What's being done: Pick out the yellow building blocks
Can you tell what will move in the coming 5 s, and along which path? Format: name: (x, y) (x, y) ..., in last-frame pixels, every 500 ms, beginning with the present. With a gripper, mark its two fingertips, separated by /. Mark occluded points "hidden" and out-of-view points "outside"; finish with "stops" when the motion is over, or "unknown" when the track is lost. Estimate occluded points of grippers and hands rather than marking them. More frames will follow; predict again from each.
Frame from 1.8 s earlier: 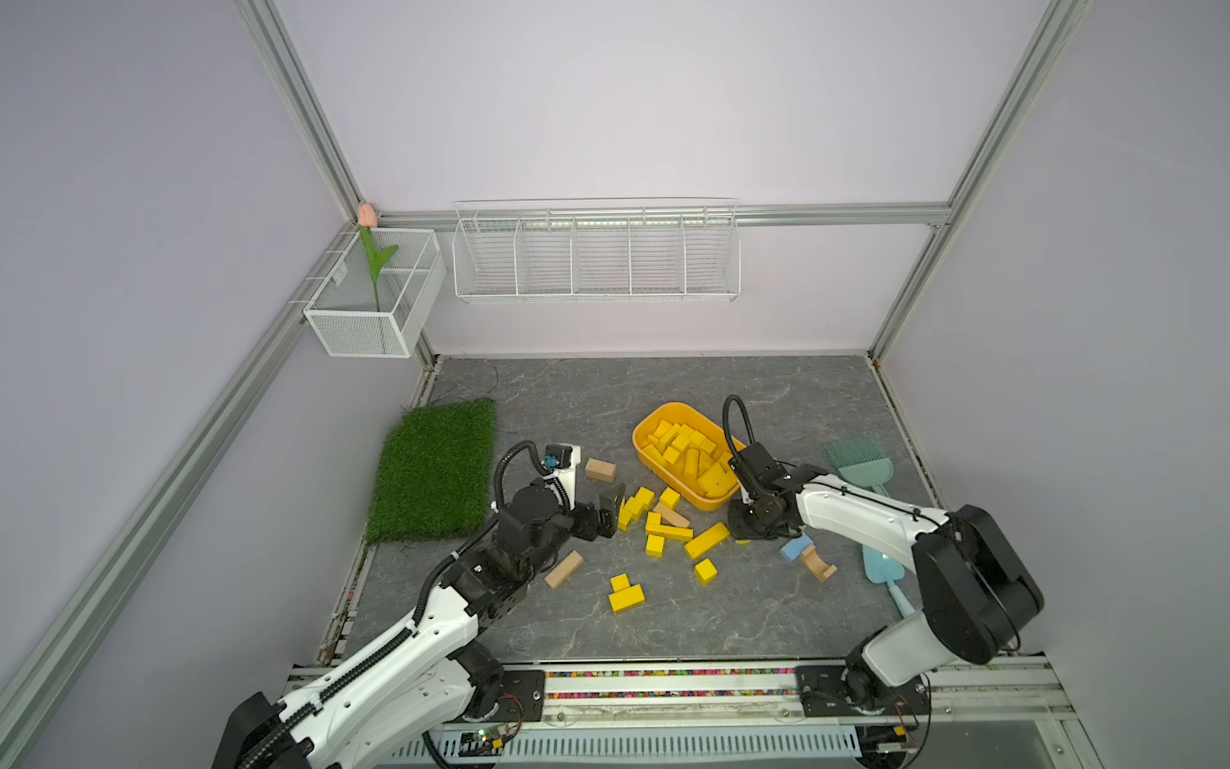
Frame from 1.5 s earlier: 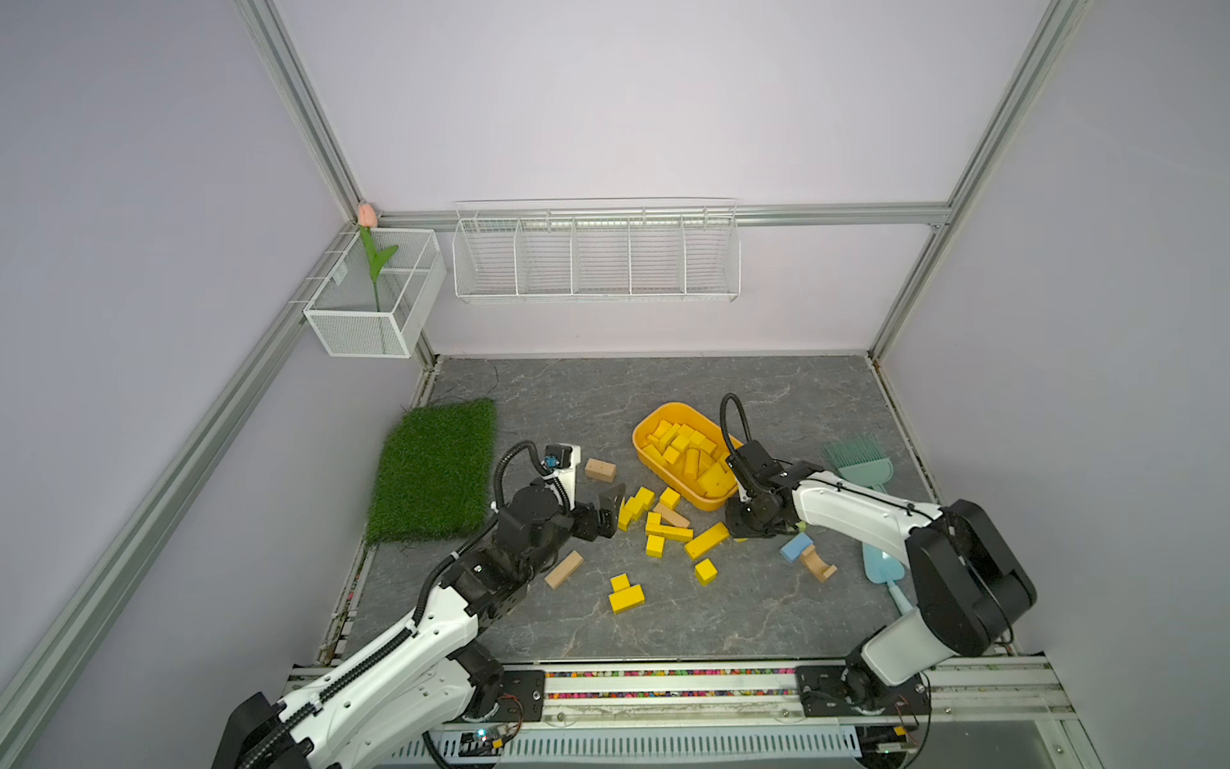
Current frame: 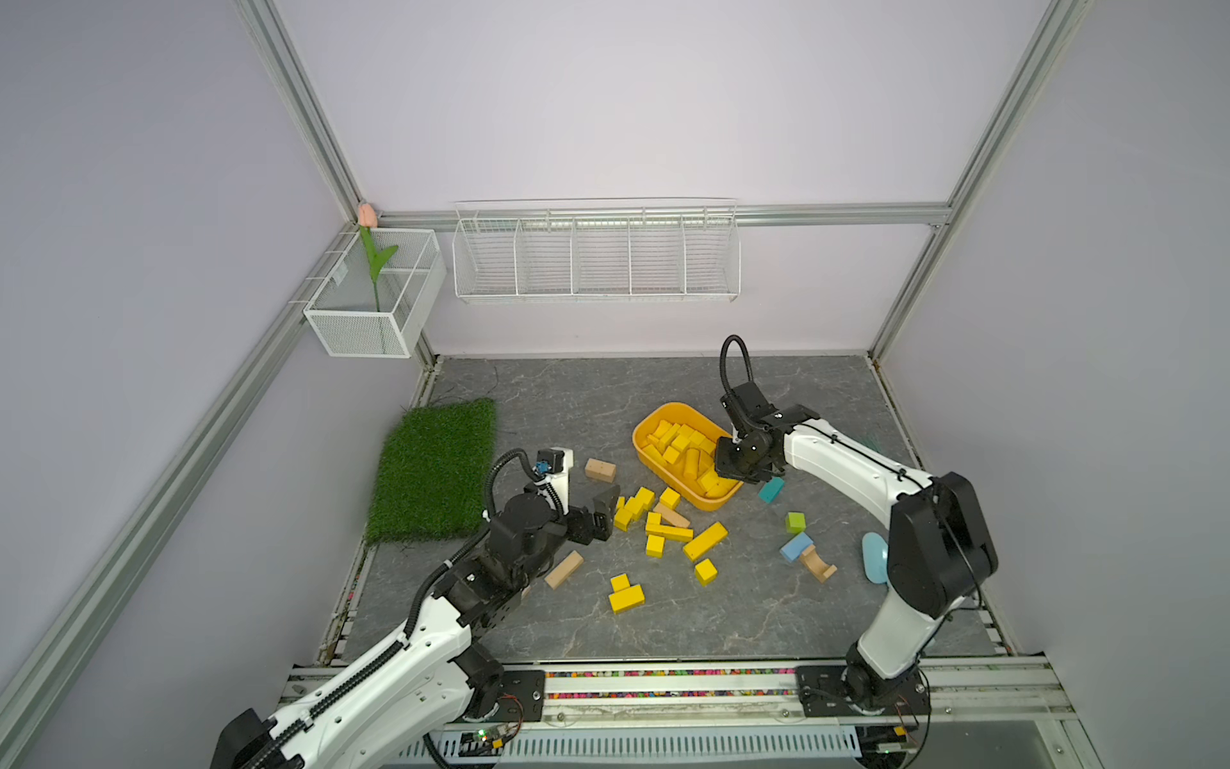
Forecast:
robot's right gripper: (719, 471)/(733, 473) (719, 469)/(735, 476) (719, 470)/(737, 477) (719, 513)/(744, 515) (696, 548)/(724, 540) (689, 557)/(716, 548) (689, 569)/(715, 560) (696, 572)/(711, 567) (698, 570)/(711, 565) (693, 523)/(707, 520) (706, 460)/(720, 460)

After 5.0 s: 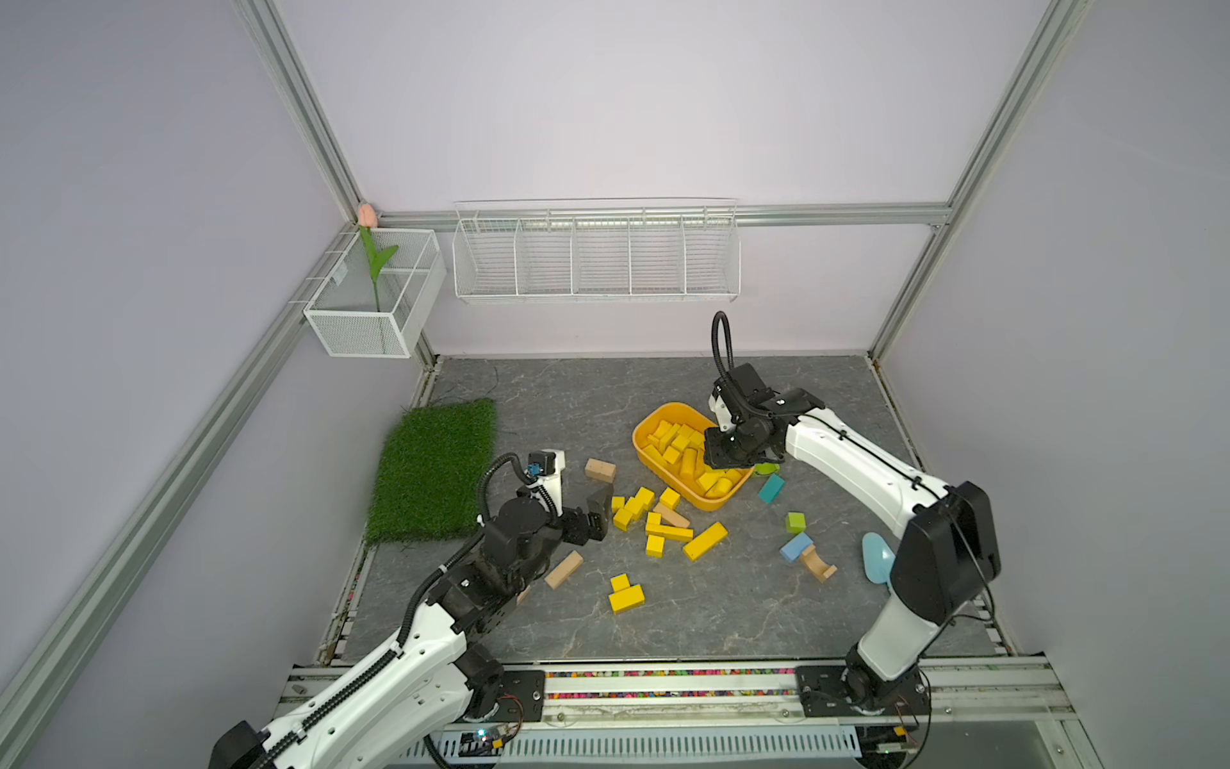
robot's left gripper: (561, 479)/(610, 487) (560, 479)/(609, 487) (559, 479)/(609, 487) (560, 480)/(609, 488) (577, 477)/(624, 485) (599, 469)/(635, 473) (598, 502)/(625, 505) (604, 505)/(621, 507) (608, 501)/(620, 502) (636, 439)/(648, 440) (675, 457)/(686, 460)
robot's right gripper: (706, 460)/(720, 460) (693, 462)/(706, 463) (684, 464)/(705, 466) (706, 482)/(727, 483) (720, 537)/(740, 537) (722, 527)/(743, 528) stops

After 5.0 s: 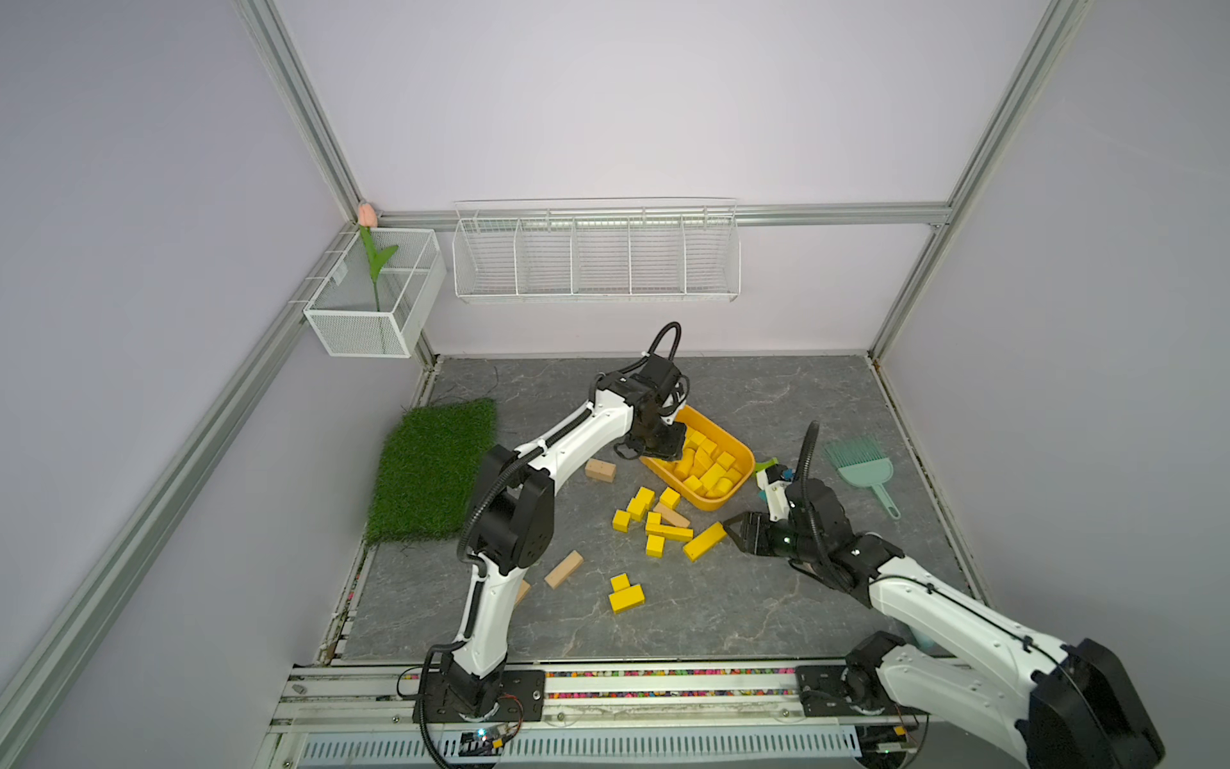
robot's left gripper: (671, 456)/(682, 458) (690, 463)/(701, 467) (688, 463)/(704, 468) (683, 464)/(700, 469) (643, 497)/(661, 503) (620, 515)/(643, 521) (616, 511)/(639, 516) (615, 516)/(635, 520) (617, 517)/(633, 520) (624, 499)/(638, 501) (667, 451)/(681, 454)
robot's right gripper: (724, 525)/(744, 527) (761, 523)/(785, 529) (766, 526)/(792, 533) stops

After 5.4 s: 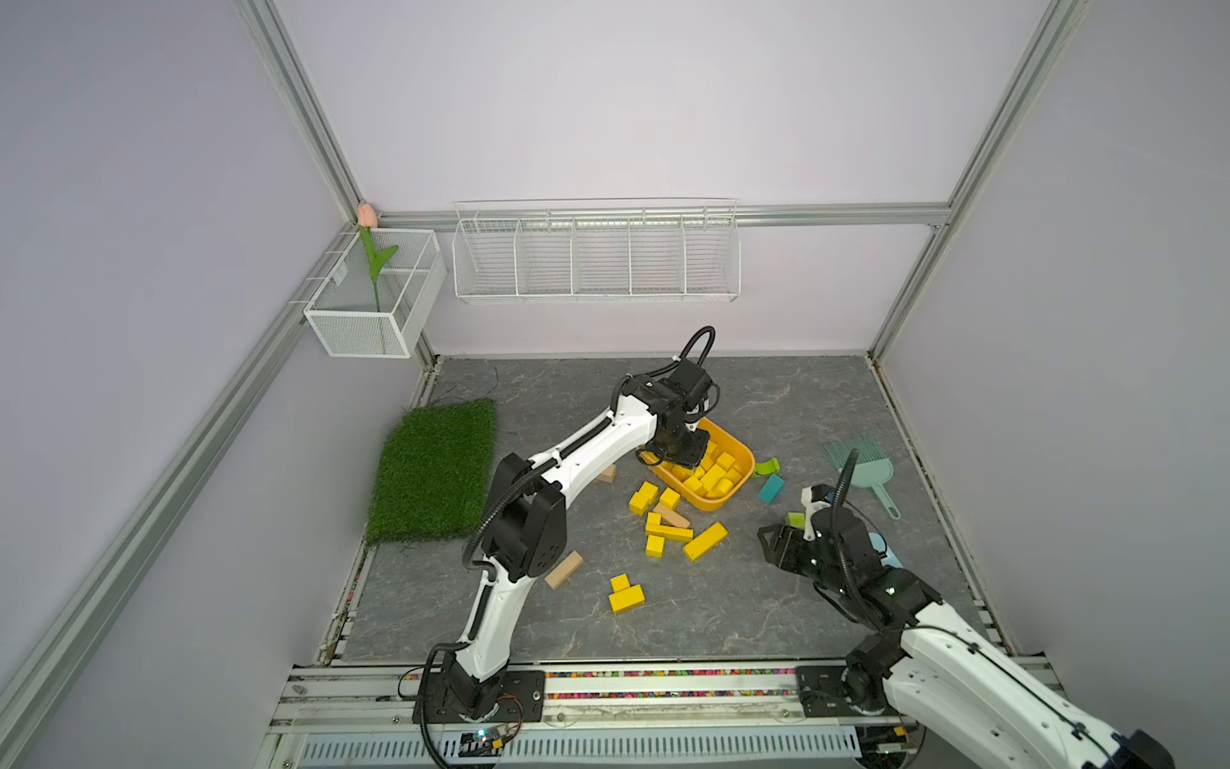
robot's left gripper: (686, 459)/(699, 464) (688, 470)/(701, 474) (693, 468)/(705, 473) (687, 470)/(704, 478) (680, 462)/(700, 471) (642, 492)/(664, 501) (620, 527)/(642, 536) (615, 557)/(638, 562) (619, 552)/(645, 555) (618, 514)/(644, 517) (619, 506)/(643, 508)
robot's right gripper: (760, 532)/(786, 540) (759, 531)/(785, 539) (759, 531)/(785, 539) (758, 532)/(785, 540) (758, 532)/(784, 540) (755, 533)/(781, 541) (749, 532)/(776, 540) (747, 530)/(774, 539) (746, 530)/(774, 538) (790, 484)/(824, 489) (779, 546)/(811, 555)

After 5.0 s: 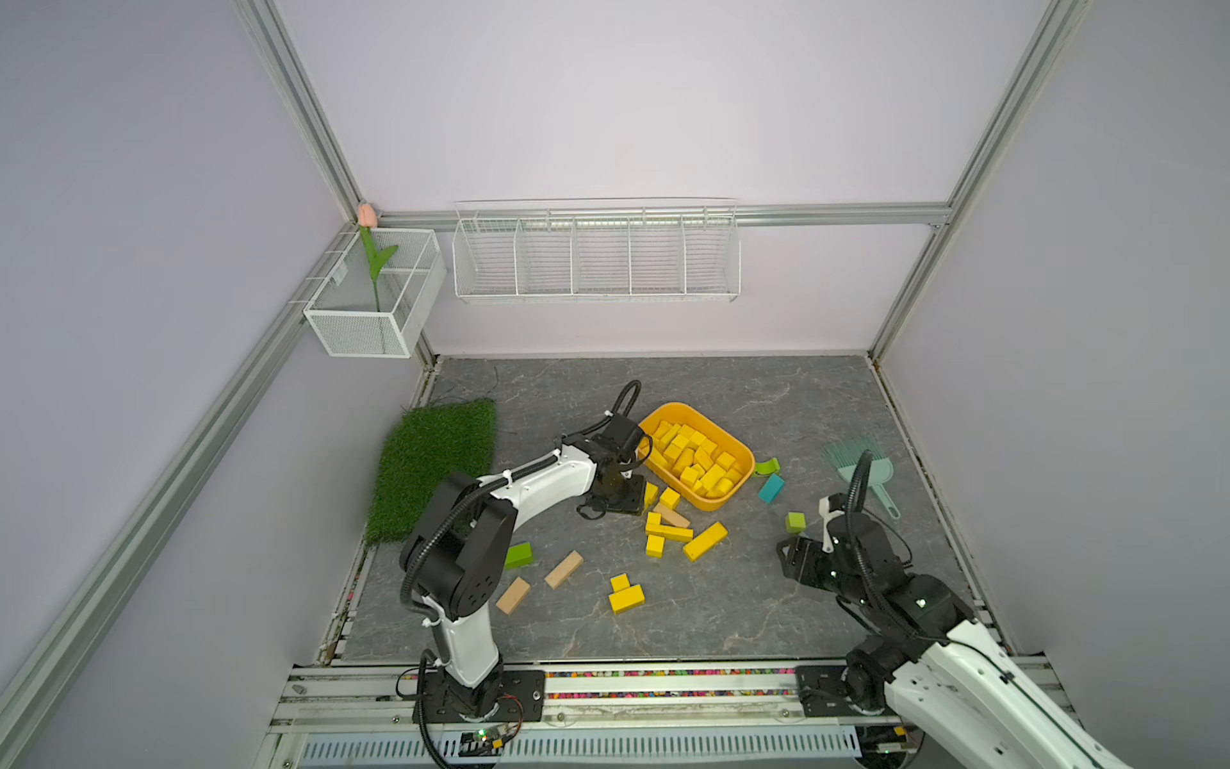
robot's left gripper: (619, 506)/(643, 508) (628, 505)/(649, 507) (631, 508)/(648, 510) (631, 507)/(644, 508) (638, 479)/(651, 480) (660, 430)/(673, 432) (669, 420)/(684, 423) (669, 417)/(688, 420) (647, 430)/(666, 433) (603, 500)/(622, 504) (583, 482)/(611, 487)
robot's right gripper: (779, 546)/(811, 555) (771, 547)/(801, 558) (768, 545)/(799, 556) (768, 545)/(799, 555) (767, 543)/(797, 554) (767, 539)/(797, 550) (766, 541)/(796, 551) (767, 541)/(796, 551) (766, 544)/(796, 555) (754, 541)/(784, 551) (691, 554)/(725, 549)

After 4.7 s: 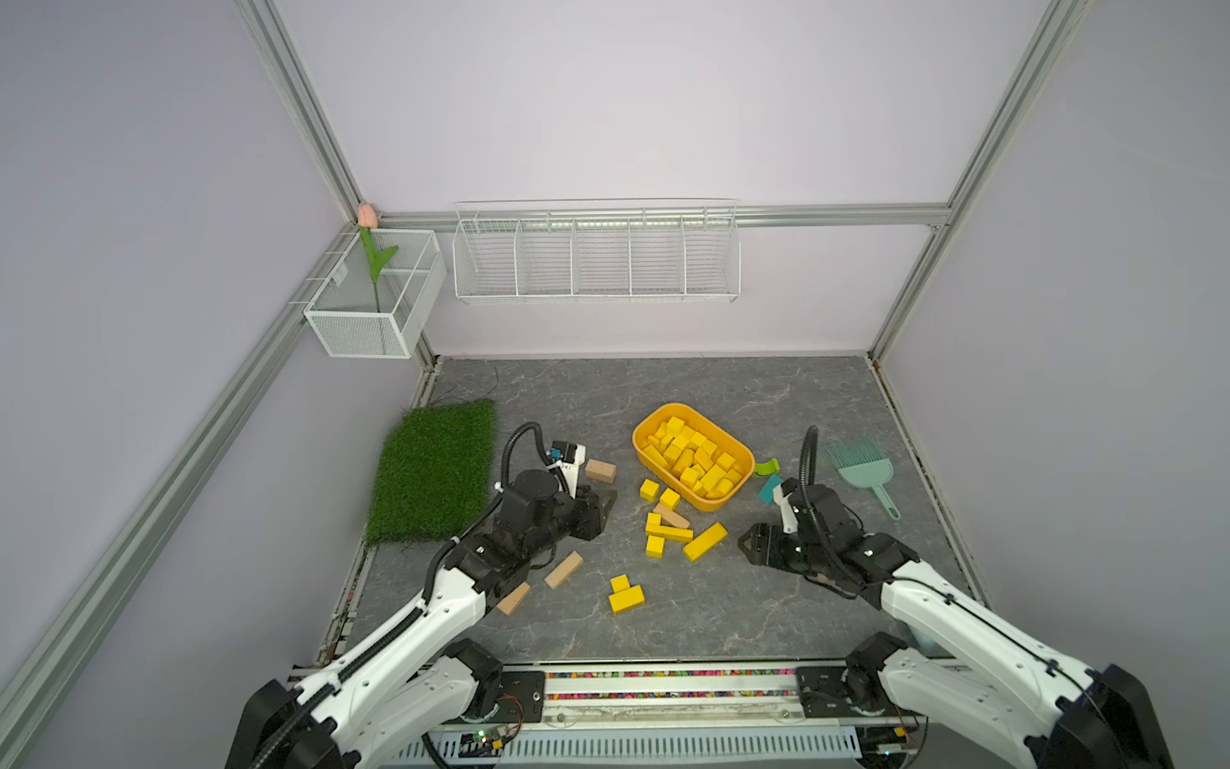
robot's right gripper: (738, 542)/(769, 549) (660, 576)/(701, 562) (615, 591)/(658, 569) (604, 602)/(645, 580) (612, 598)/(637, 586) (605, 604)/(642, 585) (599, 610)/(636, 589) (603, 608)/(632, 591) (605, 607)/(634, 590) (605, 605)/(632, 590) (625, 591)/(653, 577)

